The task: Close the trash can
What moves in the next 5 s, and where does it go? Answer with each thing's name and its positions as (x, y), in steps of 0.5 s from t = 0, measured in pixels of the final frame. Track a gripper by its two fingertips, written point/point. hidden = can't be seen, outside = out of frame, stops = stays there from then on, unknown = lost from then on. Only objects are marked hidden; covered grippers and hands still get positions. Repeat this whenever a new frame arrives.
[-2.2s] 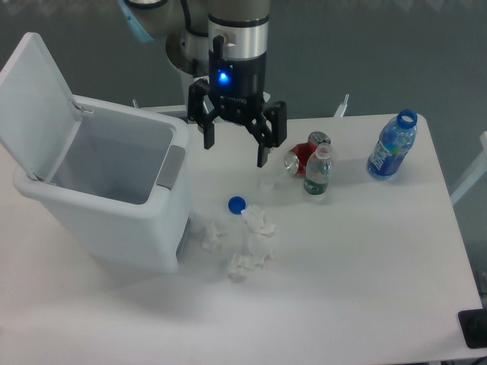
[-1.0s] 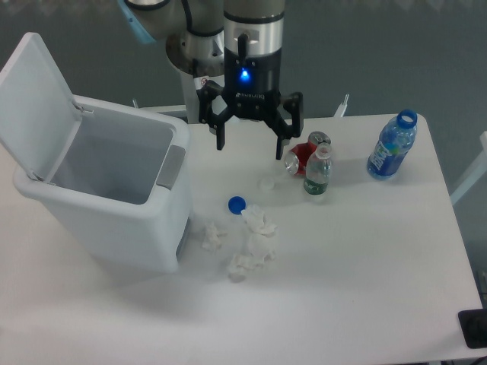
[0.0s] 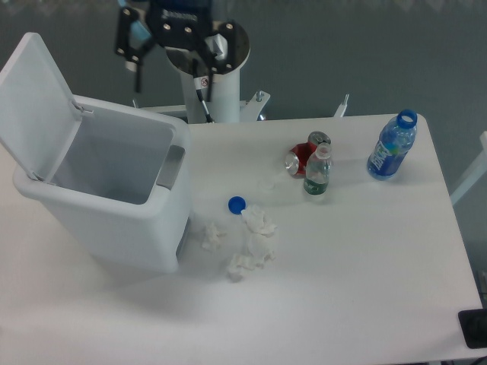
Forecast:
white trash can lid: (37, 109) (37, 109) (37, 109) (37, 109) (37, 109) (37, 109) (37, 109) (38, 109) (41, 110) (51, 113) (61, 117)
gripper: (199, 98)/(135, 89) (137, 84)/(69, 64) (74, 68)/(3, 31) (17, 49)/outside outside outside outside outside outside outside (23, 106)/outside

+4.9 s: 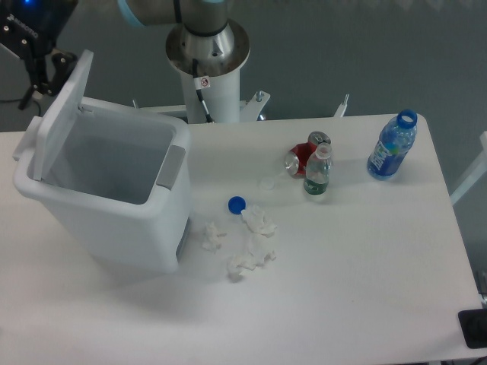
white trash can lid: (60, 116) (73, 124) (83, 132) (89, 136) (93, 140) (95, 143) (97, 145) (98, 146) (99, 148) stops
gripper: (20, 105)/outside (47, 116)/outside (78, 130)/(21, 100) (92, 132)/(35, 104) (106, 135)/(48, 109) (120, 139)/(62, 116) (136, 140)/(78, 120) (140, 140)/(82, 121) (141, 142)/(83, 124) (142, 148)/(85, 130) (143, 155)/(87, 137)

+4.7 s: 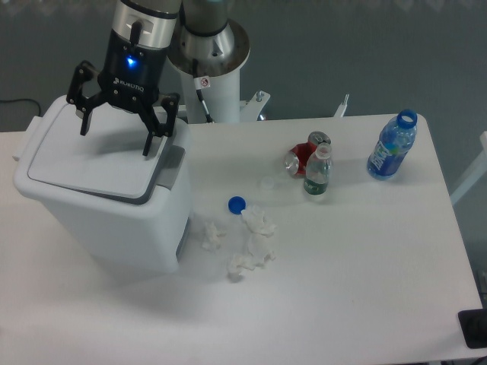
gripper: (143, 151)/(86, 133) (144, 158)/(88, 139) (145, 159)/(89, 141) (146, 164)/(91, 146) (146, 163)/(91, 145) (147, 166)/(92, 147) (149, 168)/(94, 150) (150, 168)/(95, 150) (154, 168)/(99, 150) (142, 150)/(84, 129) (177, 138)/(118, 120)

